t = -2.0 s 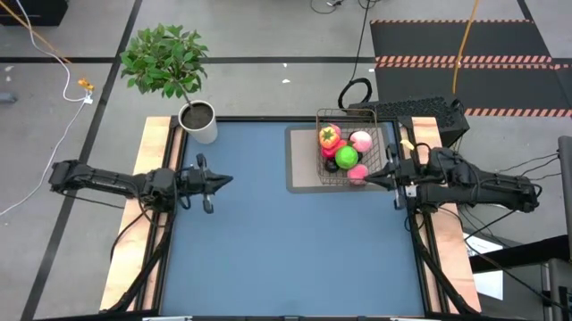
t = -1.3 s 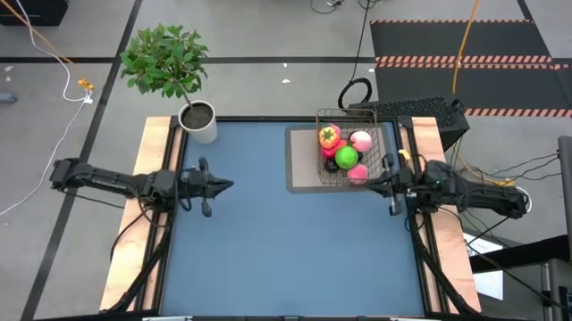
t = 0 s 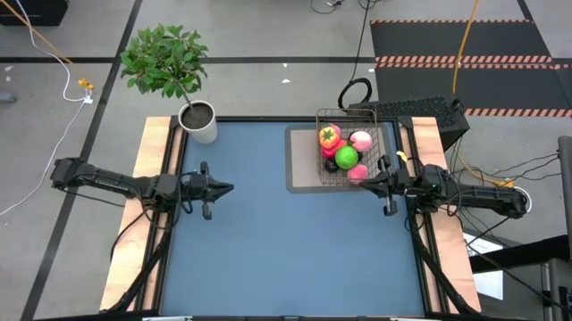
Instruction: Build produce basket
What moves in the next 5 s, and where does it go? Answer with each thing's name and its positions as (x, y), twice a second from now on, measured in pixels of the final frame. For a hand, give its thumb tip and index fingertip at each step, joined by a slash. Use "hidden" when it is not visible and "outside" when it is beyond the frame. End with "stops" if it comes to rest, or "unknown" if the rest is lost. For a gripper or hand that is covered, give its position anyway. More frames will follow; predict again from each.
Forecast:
human hand: outside outside outside outside outside outside (108, 135)/(111, 144) (229, 13)/(232, 19) outside outside outside

